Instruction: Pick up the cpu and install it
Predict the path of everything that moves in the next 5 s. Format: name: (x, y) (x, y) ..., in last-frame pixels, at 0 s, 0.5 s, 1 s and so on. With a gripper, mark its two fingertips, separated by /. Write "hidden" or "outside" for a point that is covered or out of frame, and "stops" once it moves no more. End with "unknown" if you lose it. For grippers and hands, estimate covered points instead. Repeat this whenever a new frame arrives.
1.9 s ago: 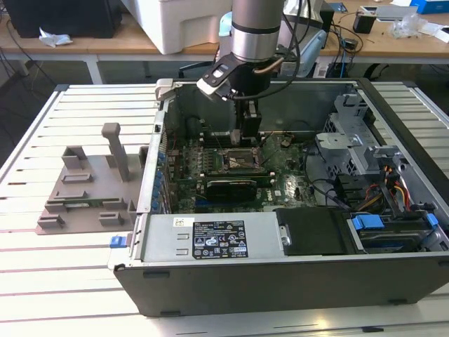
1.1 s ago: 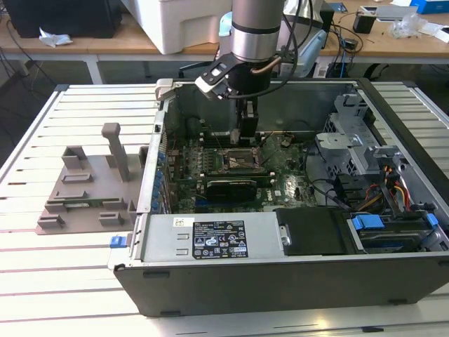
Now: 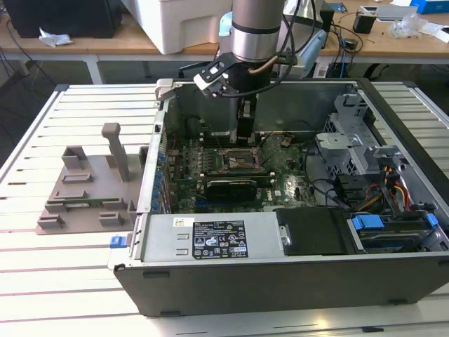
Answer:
square silver CPU: (241, 136) (241, 136) (241, 136) (241, 137) (241, 138) (241, 140) (241, 141) (241, 143) (241, 144) stops
gripper: (241, 145)/(242, 131) (241, 145)/(242, 131) (243, 145)/(241, 132) (243, 145)/(240, 132) (243, 146)/(240, 133) (243, 148)/(240, 135) (243, 150)/(240, 136) (243, 152)/(240, 138) stops

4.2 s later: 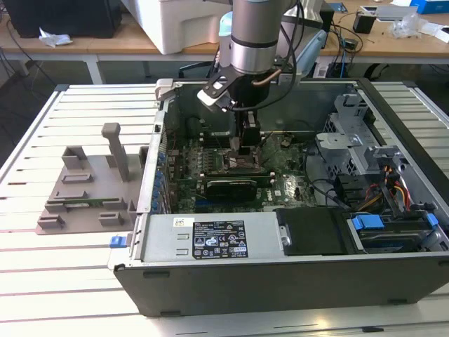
square silver CPU: (241, 144) (240, 145) (240, 147) (240, 148) (240, 150) (240, 152) (240, 153) (239, 155) stops
gripper: (243, 153)/(240, 139) (243, 154)/(240, 140) (243, 155)/(240, 142) (242, 157)/(239, 143) (242, 158)/(239, 145) (242, 160)/(239, 146) (242, 163)/(239, 149) (241, 165)/(239, 152) stops

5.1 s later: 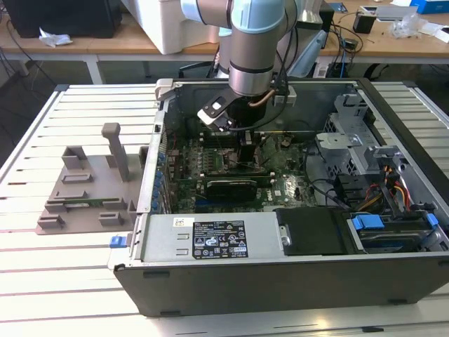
gripper: (241, 168)/(239, 152) (240, 167)/(238, 151) (240, 166)/(238, 150) (240, 164)/(238, 148) (240, 162)/(238, 147) (239, 159)/(239, 155) (239, 157)/(239, 157) (239, 158)/(239, 158) (241, 159)/(241, 159) (245, 159)/(245, 159) (246, 154)/(246, 154)

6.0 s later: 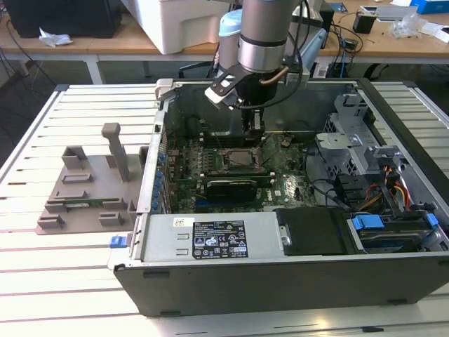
gripper: (247, 146)/(247, 145) (247, 143)/(247, 143) (248, 140)/(247, 140) (248, 137)/(248, 137) (248, 135)/(248, 134) (249, 130)/(249, 130) (249, 130)/(249, 129) (260, 129)/(260, 129) (269, 129)/(269, 129) (275, 129)/(275, 129) (281, 129)/(281, 129)

